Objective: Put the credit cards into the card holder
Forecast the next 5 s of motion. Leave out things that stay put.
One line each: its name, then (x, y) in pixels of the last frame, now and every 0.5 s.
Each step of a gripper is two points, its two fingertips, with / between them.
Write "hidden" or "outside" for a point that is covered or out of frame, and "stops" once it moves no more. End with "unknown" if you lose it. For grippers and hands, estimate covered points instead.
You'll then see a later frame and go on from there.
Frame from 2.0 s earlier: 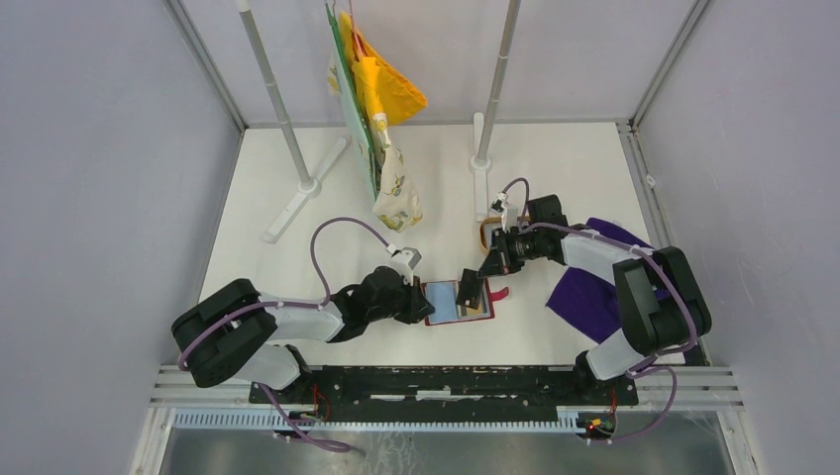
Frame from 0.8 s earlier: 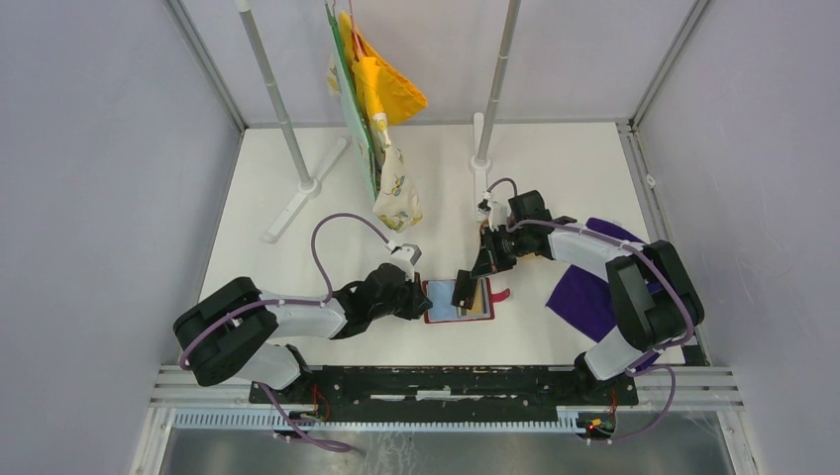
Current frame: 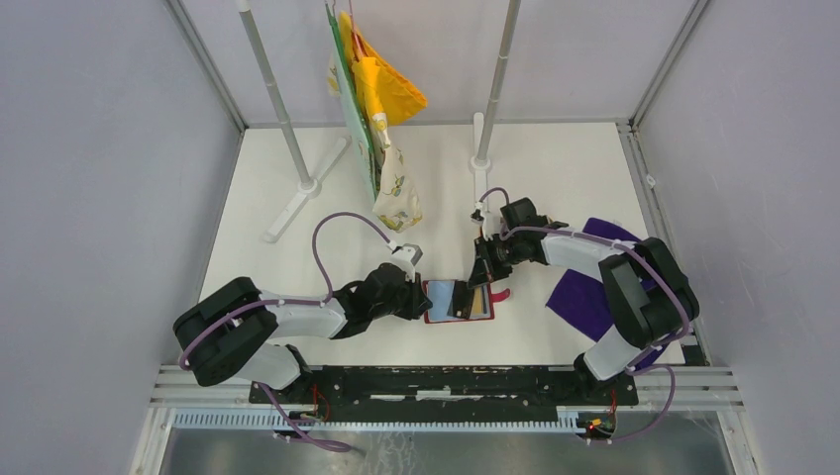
robot's left gripper: (430, 303)/(430, 303) (431, 303)/(431, 303) (431, 303)/(432, 304) (446, 297)/(452, 301) (472, 298)/(475, 299) (465, 295)/(469, 296) (454, 291)/(465, 294) (450, 292)/(462, 295) (466, 293)/(468, 294) (460, 293)/(463, 293) (456, 292)/(461, 294)
robot's right gripper: (469, 285)/(469, 285) (464, 285)/(464, 285) (457, 285)/(457, 285) (452, 286)/(453, 286) (451, 286)/(451, 286) stops

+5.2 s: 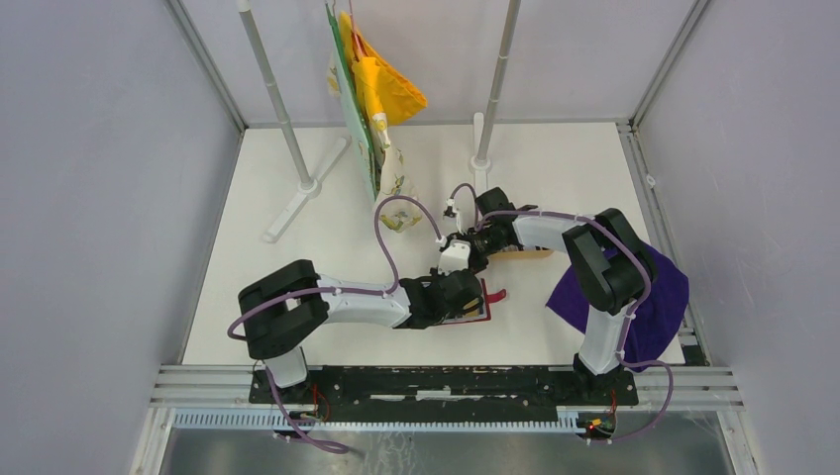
robot's left gripper: (453, 293)/(458, 294) (451, 293)/(457, 294) (435, 295)/(441, 297) (408, 293)/(414, 294) (417, 301)/(423, 301) (417, 304)/(426, 305) (420, 304)/(429, 305) (423, 305)/(429, 306) stops
robot's right gripper: (445, 285)/(451, 282) (448, 283)/(454, 278) (454, 275)/(458, 267) (458, 307)/(458, 307) (455, 302)/(455, 302) stops

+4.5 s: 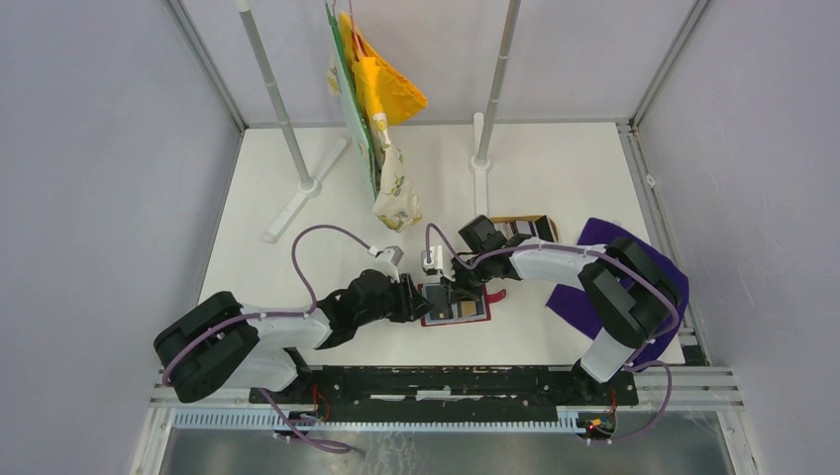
black credit card: (438, 302) (439, 302) (441, 301) (443, 300) (446, 298) (452, 298) hidden hidden (466, 303) stops
robot's left gripper: (424, 304)/(432, 305) (427, 308)/(435, 308) (430, 307)/(437, 307) (435, 304)/(442, 304) (439, 302)/(449, 302) (447, 298)/(459, 299) (458, 298)/(471, 299) (464, 299)/(477, 301) (454, 291)/(465, 294) (444, 293)/(448, 294) (449, 297)/(450, 297)
robot's right gripper: (450, 300)/(450, 299) (450, 300)/(450, 299) (451, 300)/(451, 299) (452, 301)/(452, 299) (455, 300)/(454, 295) (461, 284)/(461, 278) (466, 278)/(467, 272) (473, 275)/(474, 269) (467, 292)/(466, 287) (478, 290)/(477, 288) (487, 279)/(486, 275)

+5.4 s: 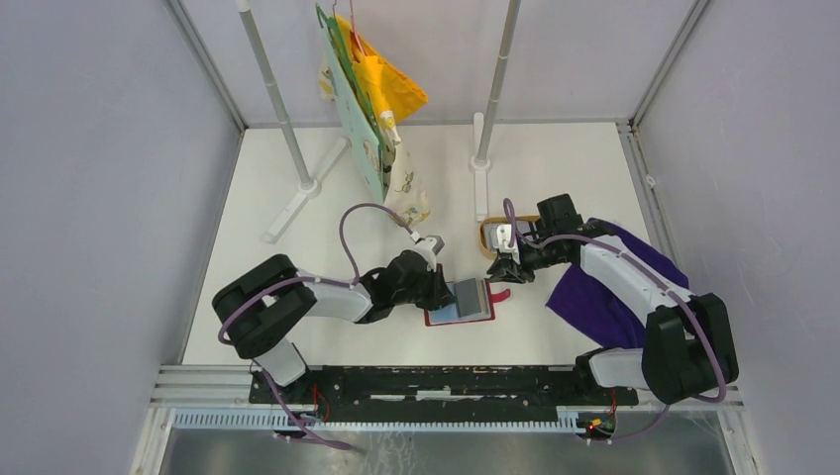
robot's left gripper: (453, 298)/(453, 298) (455, 296)/(460, 297) (444, 269)/(456, 275) (434, 263)/(457, 274) (437, 264)/(459, 276) stops
robot's right gripper: (488, 279)/(487, 273) (494, 260)/(495, 249) (490, 239)/(503, 210) (508, 237)/(530, 223) (514, 238)/(533, 228) (523, 230)/(540, 221) (517, 236)/(537, 226) (525, 236)/(538, 229) (535, 228)/(544, 223) (545, 226)/(550, 223) (543, 232)/(546, 230)

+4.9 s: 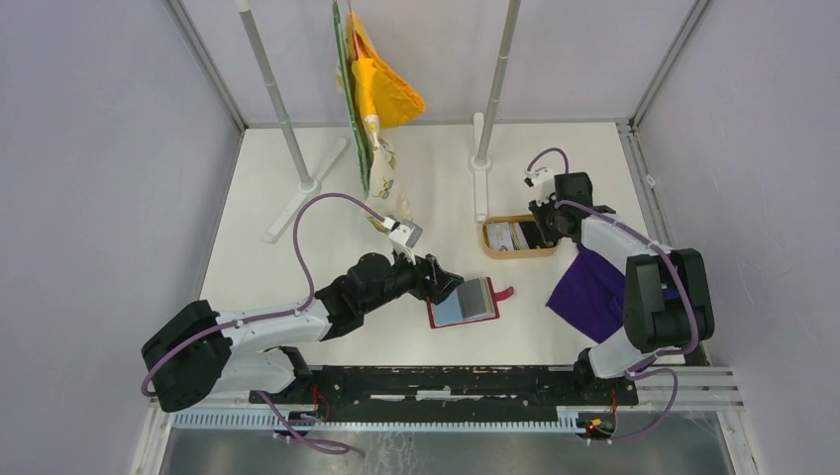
robot's right gripper: (542, 232)/(546, 230) (544, 227)/(545, 227) (524, 232)/(525, 231) (516, 232)/(517, 232) (512, 240)/(516, 240) (510, 239)/(512, 239) (513, 234)/(516, 234) (518, 231)/(520, 232) stops

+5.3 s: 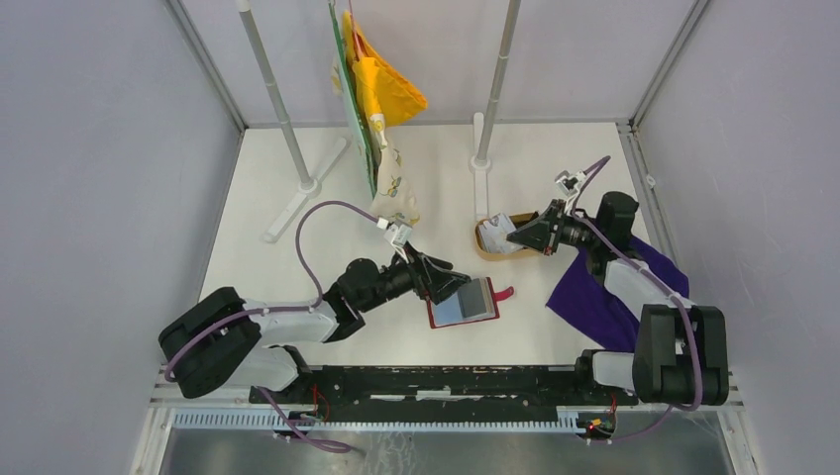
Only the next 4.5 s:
silver credit card: (500, 232) (486, 247) (475, 259) (473, 263) (471, 272) (466, 282) (463, 285) (463, 287) (463, 288) (457, 293)
robot's left gripper: (453, 264)/(469, 276) (461, 258)/(469, 265) (470, 258)/(471, 260) (469, 258)/(469, 258) (465, 275)/(465, 275) (463, 284)/(463, 284) (451, 282)/(456, 293) (456, 279)/(458, 282) (458, 279)/(458, 279) (447, 287)/(447, 287)
robot's right gripper: (508, 236)/(508, 236) (487, 253)/(487, 253) (480, 262)/(480, 262) (479, 272)/(479, 262) (478, 283)/(476, 267) (471, 284)/(471, 284) (469, 283)/(469, 283) (469, 283)/(469, 283) (469, 286)/(468, 284) (480, 291)/(479, 271)

